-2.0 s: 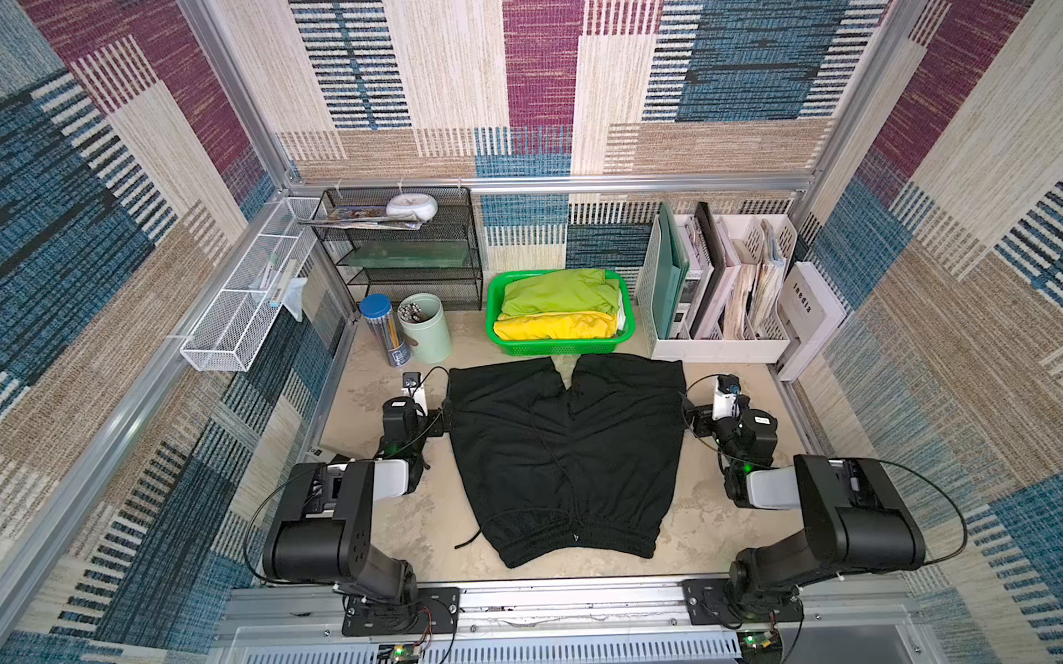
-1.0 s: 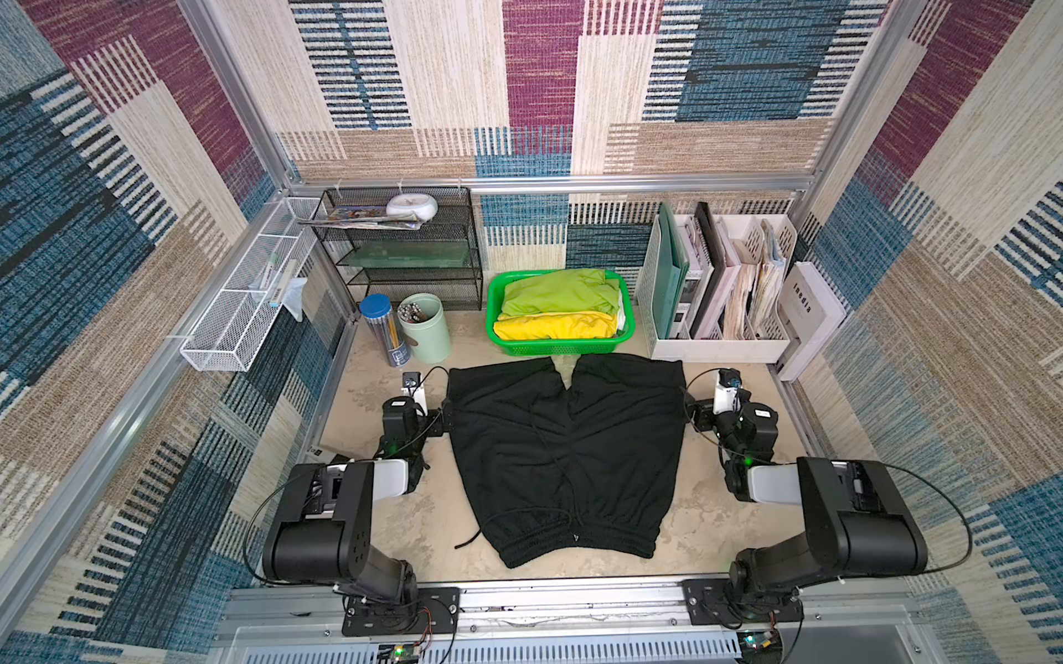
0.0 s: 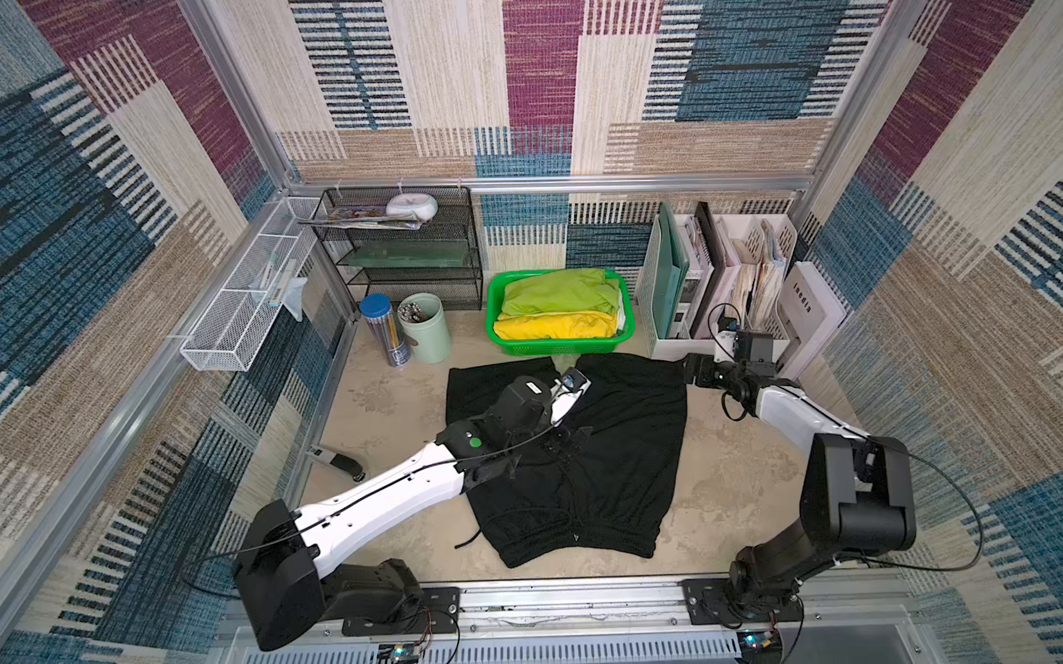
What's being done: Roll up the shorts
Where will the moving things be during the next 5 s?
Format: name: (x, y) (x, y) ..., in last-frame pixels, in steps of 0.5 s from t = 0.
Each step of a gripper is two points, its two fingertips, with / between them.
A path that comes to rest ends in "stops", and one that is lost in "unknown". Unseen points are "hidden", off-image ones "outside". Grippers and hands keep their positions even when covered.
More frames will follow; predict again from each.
black shorts: (566, 453) (566, 453) (566, 453) (566, 453) (566, 453) (568, 452) (555, 448) (538, 452) (539, 452) (559, 450) (589, 450)
robot's left gripper: (555, 394)/(591, 429) (628, 448)/(657, 490) (644, 472)/(668, 518) (651, 486)/(672, 532) (654, 504)/(660, 518) (655, 500)/(657, 504) (627, 473)/(630, 476) (561, 483)/(564, 485) (556, 490)/(559, 492) (588, 493)/(591, 495) (608, 487)/(610, 490)
robot's right gripper: (682, 363)/(717, 366) (672, 382)/(701, 388) (667, 388)/(693, 393) (663, 384)/(688, 388) (666, 385)/(679, 387) (679, 373)/(681, 373) (621, 341)/(622, 340) (541, 383)/(542, 383) (549, 403)/(550, 403) (601, 407)/(603, 407) (635, 364)/(637, 364)

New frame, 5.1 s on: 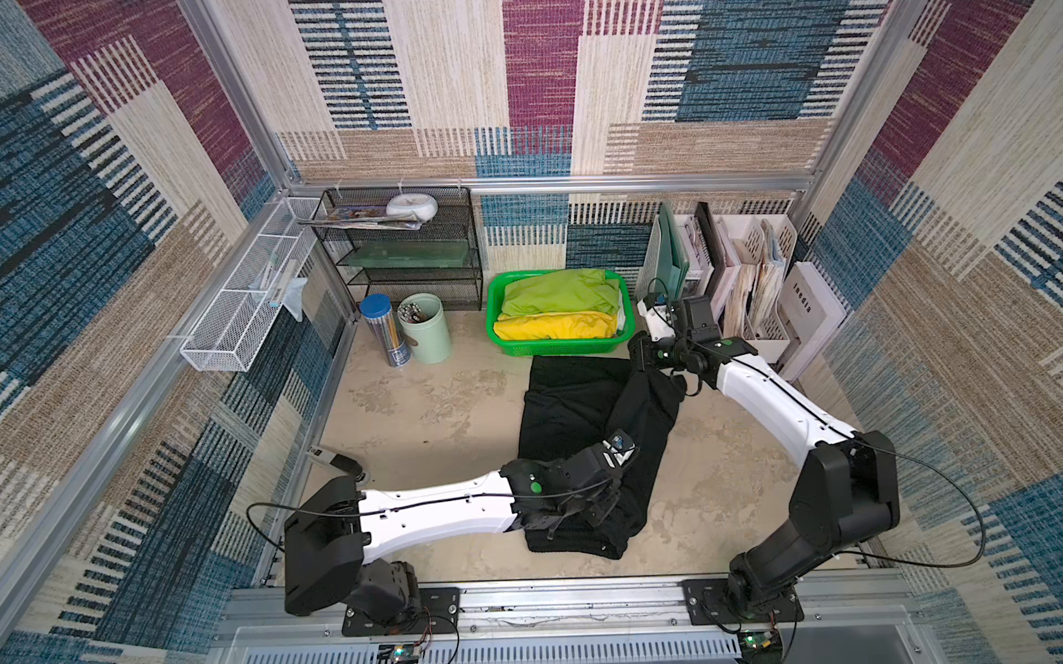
black shorts: (595, 450) (584, 446) (577, 444) (576, 449) (576, 453) (576, 451) (575, 442) (581, 437) stops
robot's left gripper: (606, 480)/(609, 483) (560, 479)/(563, 481) (522, 479)/(551, 494) (515, 442)/(559, 461) (589, 448)/(591, 449) (574, 456)/(576, 457) (544, 438)/(546, 439) (531, 439)/(533, 439) (550, 416)/(552, 417) (553, 486)/(554, 486) (548, 498)/(550, 498)
robot's right gripper: (631, 351)/(633, 350) (577, 343)/(579, 342) (543, 358)/(558, 354) (566, 356)/(588, 349) (616, 422)/(617, 422) (619, 432)/(621, 432) (616, 414)/(618, 414) (625, 406)/(627, 406) (621, 396)/(643, 396) (618, 462)/(645, 469) (608, 491)/(629, 503)

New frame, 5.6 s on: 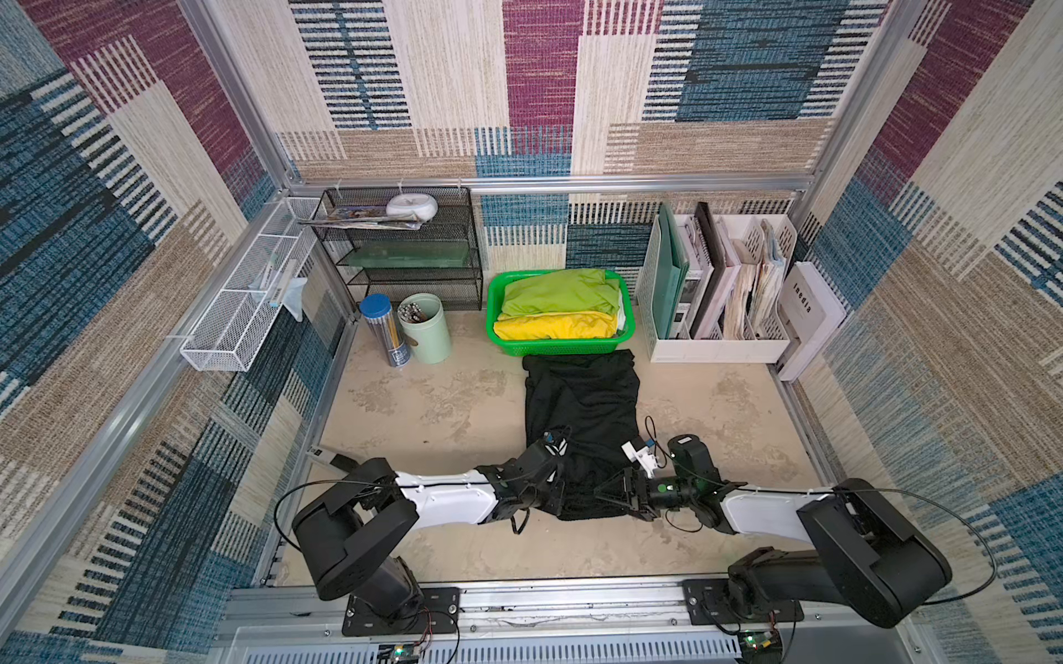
robot's left gripper: (556, 495)/(558, 495) (556, 495)/(558, 495) (533, 467)/(563, 486) (555, 462)/(580, 508) (592, 464)/(608, 509) (590, 458)/(605, 500) (584, 467)/(593, 488) (581, 473)/(584, 477) (579, 484)/(581, 490) (576, 491)/(578, 496) (569, 488)/(571, 493)
robot's right gripper: (597, 495)/(613, 508) (597, 489)/(606, 495) (601, 476)/(605, 478) (601, 468)/(604, 471) (604, 470)/(607, 473) (605, 470)/(608, 473) (609, 469)/(612, 472) (606, 466)/(616, 475) (624, 443)/(651, 452) (648, 432)/(679, 425) (634, 449)/(657, 421)

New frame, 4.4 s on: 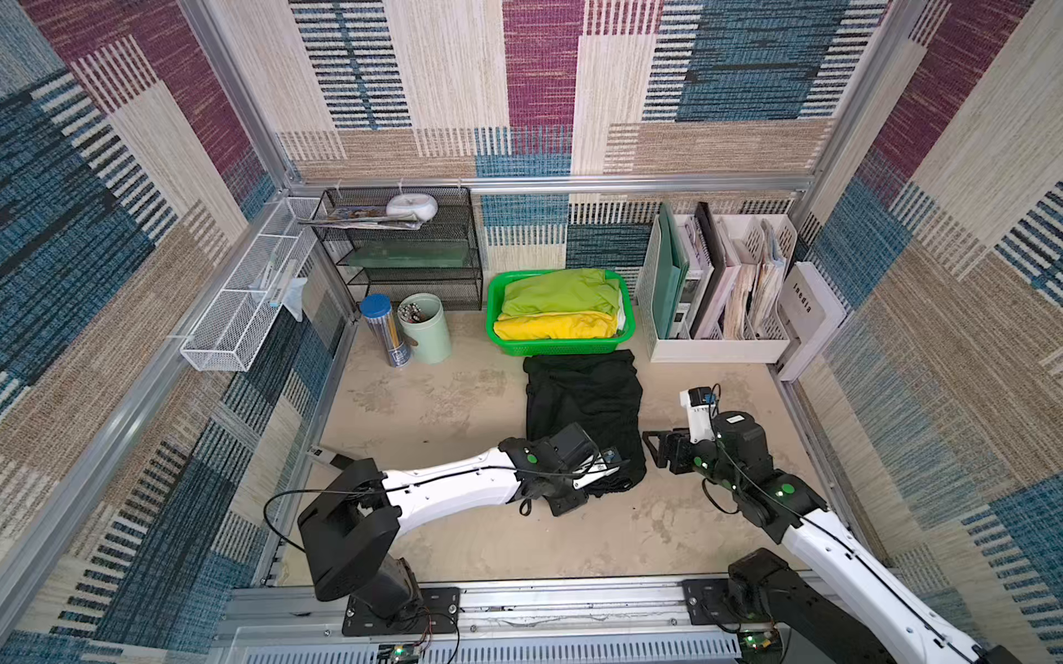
robot's left gripper: (577, 486)/(579, 492) (570, 489)/(573, 494) (564, 485)/(567, 489) (564, 476)/(567, 478) (564, 476)/(566, 479) (563, 476)/(565, 478) (556, 450)/(567, 464) (519, 411)/(543, 436) (528, 421)/(549, 463) (556, 438)/(566, 485) (566, 442)/(572, 483)
robot's right gripper: (644, 434)/(675, 431) (638, 441)/(664, 420) (617, 496)/(624, 456) (611, 516)/(608, 475) (610, 494)/(607, 457) (605, 485)/(601, 460) (602, 475)/(601, 470) stops

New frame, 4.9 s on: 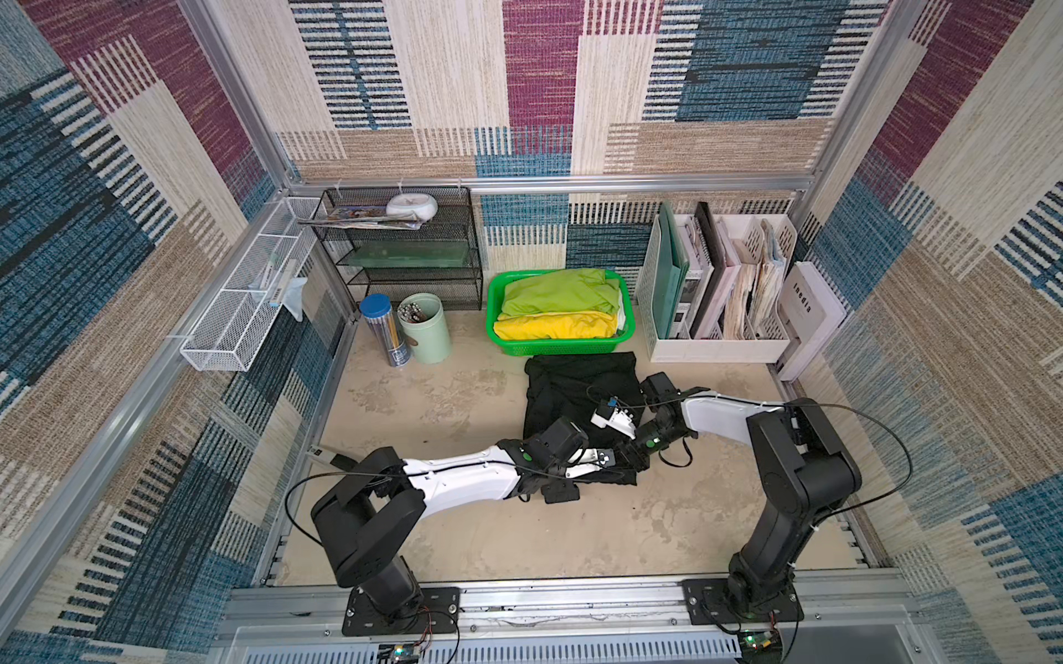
robot's left gripper: (565, 441)/(572, 485) (568, 459)/(570, 465) (565, 460)/(567, 467) (565, 467)/(567, 473) (562, 471)/(564, 475) (559, 475)/(562, 478) (556, 475)/(560, 480) (545, 443)/(564, 469) (516, 404)/(541, 439) (541, 418)/(554, 466) (573, 437)/(575, 484)
robot's right gripper: (600, 468)/(601, 465) (602, 461)/(606, 448) (617, 429)/(638, 399) (620, 436)/(641, 397) (609, 486)/(617, 437) (599, 494)/(604, 449) (593, 478)/(593, 460) (591, 474)/(591, 468) (603, 469)/(603, 463) (612, 459)/(613, 455) (613, 455)/(614, 451)

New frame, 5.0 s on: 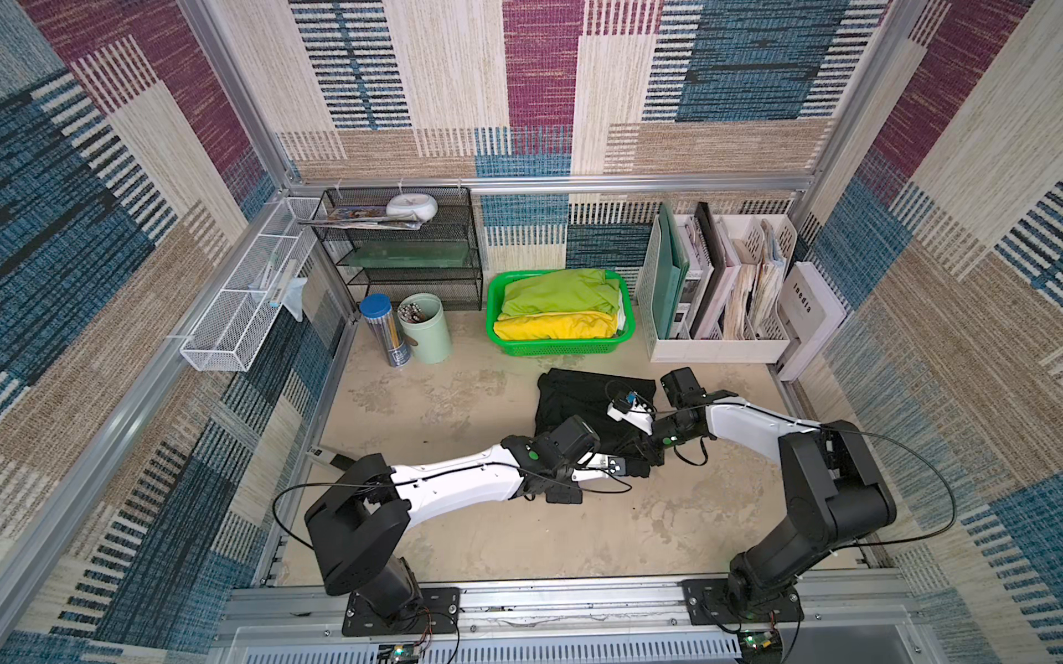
black shorts: (595, 425) (595, 423) (591, 425) (580, 432) (574, 446) (572, 450) (571, 450) (570, 450) (573, 454) (578, 465) (580, 466)
robot's left gripper: (574, 437)/(575, 484) (577, 439)/(578, 471) (575, 453)/(575, 460) (564, 457)/(565, 464) (559, 471)/(561, 476) (558, 479)/(560, 483) (558, 480)/(560, 484) (554, 478)/(562, 489) (532, 439)/(550, 470) (515, 412)/(534, 454) (549, 445)/(557, 494)
robot's right gripper: (613, 455)/(614, 451) (614, 453)/(615, 449) (613, 454)/(626, 424) (635, 417)/(663, 385) (616, 445)/(634, 399) (601, 498)/(604, 450) (596, 503)/(595, 460) (590, 474)/(590, 471) (596, 474)/(597, 466) stops

